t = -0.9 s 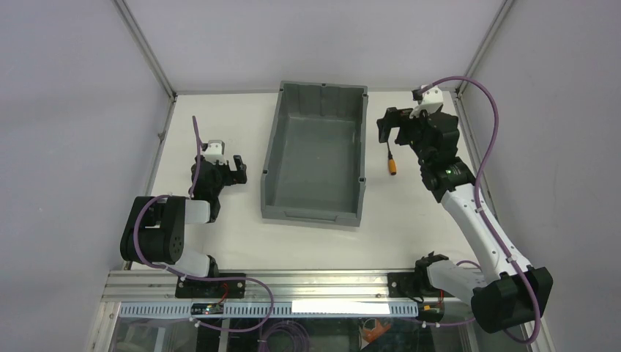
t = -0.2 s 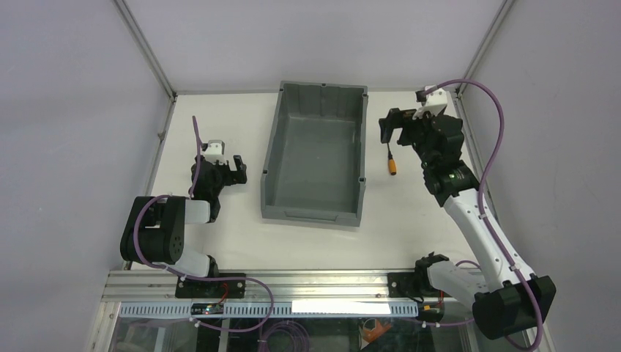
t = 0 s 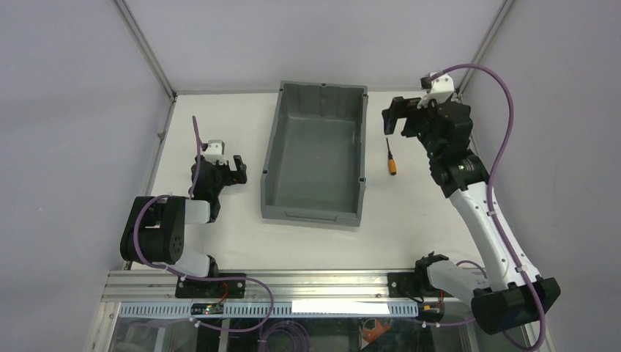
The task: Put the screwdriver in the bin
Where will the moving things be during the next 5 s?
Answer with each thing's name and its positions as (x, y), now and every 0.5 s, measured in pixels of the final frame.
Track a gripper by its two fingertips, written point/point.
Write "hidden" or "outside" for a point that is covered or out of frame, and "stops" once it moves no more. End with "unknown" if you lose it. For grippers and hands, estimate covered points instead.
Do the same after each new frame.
orange-handled screwdriver: (390, 158) (390, 158) (390, 158) (390, 158) (390, 158) (390, 158) (393, 158) (393, 155) (392, 140) (389, 121) (373, 108)
right gripper: (387, 133)/(430, 139) (392, 111)/(437, 116) (390, 112)/(433, 117) (385, 139)/(423, 142) (383, 155)/(410, 157) (384, 162)/(402, 164) (389, 164)/(397, 165) (389, 162)/(397, 163) (388, 148)/(396, 150) (383, 128)/(392, 131) (367, 117)/(376, 119)

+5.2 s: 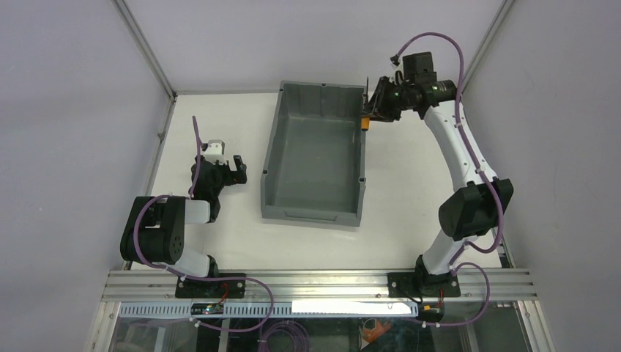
orange-handled screwdriver: (367, 106) (339, 115) (325, 129) (319, 140) (317, 151) stops
right gripper: (361, 115)/(370, 117) (335, 124)/(344, 125) (320, 138)/(329, 138) (315, 149)/(322, 149) (313, 158)/(321, 158) (312, 161)/(323, 162) (308, 160)/(325, 162) (301, 148)/(329, 150) (306, 120)/(344, 122) (355, 109)/(400, 117) (388, 124)/(432, 132)

